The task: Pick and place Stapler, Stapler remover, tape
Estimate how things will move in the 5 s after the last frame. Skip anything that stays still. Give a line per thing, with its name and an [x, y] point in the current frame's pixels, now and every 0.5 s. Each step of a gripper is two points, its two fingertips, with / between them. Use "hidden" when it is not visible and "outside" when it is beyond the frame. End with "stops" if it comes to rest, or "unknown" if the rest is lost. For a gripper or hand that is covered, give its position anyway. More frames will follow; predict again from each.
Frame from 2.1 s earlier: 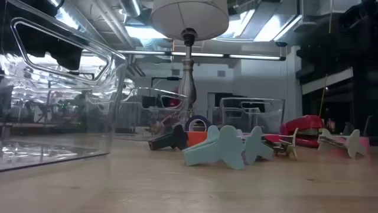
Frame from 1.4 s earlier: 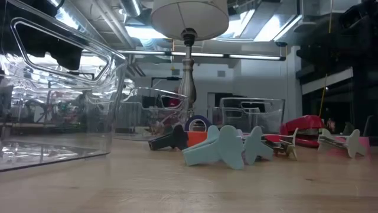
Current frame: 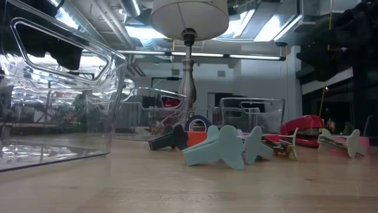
robot's right gripper: [313, 39]/[297, 56] [306, 39]/[292, 53] [284, 36]/[273, 49] [306, 21]/[299, 51] outside outside outside outside outside outside [366, 70]/[370, 88]

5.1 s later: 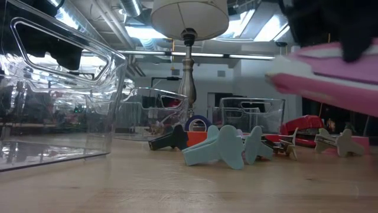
pink and white stapler: [341, 76] [294, 40] [265, 33] [259, 50] [257, 73] [256, 92] [256, 91] [260, 102] [260, 112] [258, 121] [258, 123]
robot's right gripper: [347, 63]/[351, 82] [270, 24]/[274, 46] [244, 16]/[247, 32] [254, 44]/[259, 52] [255, 70]/[262, 74] [252, 89]/[259, 92] [251, 82]/[259, 85] [255, 98]/[263, 99] [254, 112]/[263, 112] [252, 114]/[263, 115] [241, 104]/[250, 105]

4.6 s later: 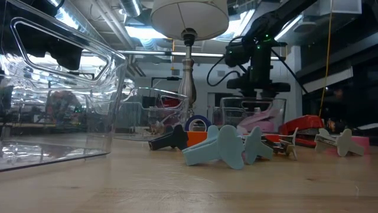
robot's right gripper: [251, 114]/[261, 115] [238, 102]/[247, 103] [243, 103]/[251, 103] [262, 90]/[271, 90] [282, 83]/[293, 88] [287, 83]/[298, 89] [295, 107]/[308, 110] [296, 120]/[309, 120] [292, 120]/[310, 121] [289, 122]/[306, 123] [293, 134]/[309, 132]

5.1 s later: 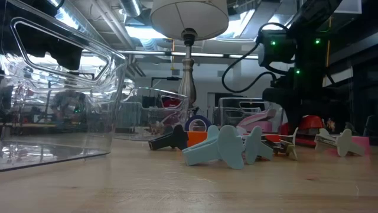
pink and white stapler: [256, 123] [250, 123] [248, 122] [241, 121] [245, 122] [246, 122] [246, 122] [246, 122] [246, 122] [256, 122] [270, 122]
red stapler: [302, 131] [312, 131] [314, 120] [301, 88] [275, 69] [257, 62] [234, 67] [225, 84] [224, 102] [235, 115] [248, 122]
clear plastic bin: [250, 117] [240, 117] [237, 117] [227, 115] [229, 117] [229, 117] [229, 117] [229, 117] [229, 117] [239, 117] [254, 117]
robot's right gripper: [294, 134]/[309, 132] [311, 136]/[321, 135] [321, 130]/[329, 128] [294, 85]/[302, 88] [270, 65]/[278, 70] [253, 58]/[260, 64] [231, 65]/[238, 69] [221, 83]/[228, 86] [219, 96]/[226, 99] [228, 115]/[236, 117] [243, 123]/[251, 124]

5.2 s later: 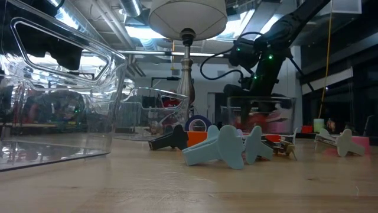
pink and white stapler: [274, 122] [275, 122] [275, 122] [275, 122] [275, 122] [275, 122] [276, 122] [283, 122] [288, 122] stops
red stapler: [252, 123] [255, 126] [255, 126] [255, 126] [255, 126] [255, 126] [257, 126] [261, 127] [264, 127] stops
clear plastic bin: [260, 117] [262, 117] [262, 117] [262, 117] [262, 117] [263, 117] [264, 117] [270, 119] [274, 120] stops
robot's right gripper: [242, 123]/[254, 125] [239, 118]/[254, 120] [235, 91]/[248, 95] [220, 69]/[225, 73] [220, 76]/[220, 77] [242, 102]/[242, 102] [267, 108]/[268, 108] [307, 95]/[307, 95] [281, 83]/[282, 83] [223, 41]/[223, 42] [212, 46]/[210, 47]

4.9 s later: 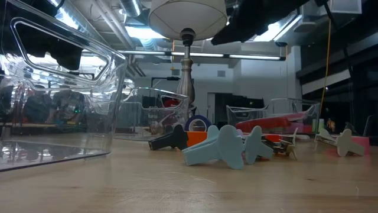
clear plastic bin: [145, 115] [145, 115] [145, 115] [145, 115] [145, 115] [144, 115] [144, 115] [144, 115] [142, 115] [140, 91] [146, 100]
robot's right gripper: [213, 43]/[212, 44] [205, 67]/[201, 63] [188, 72]/[186, 67] [173, 93]/[168, 80] [173, 96]/[170, 86] [169, 94]/[168, 90] [171, 97]/[169, 92] [172, 99]/[169, 93] [169, 106]/[167, 101] [158, 88]/[158, 88] [166, 93]/[166, 93]

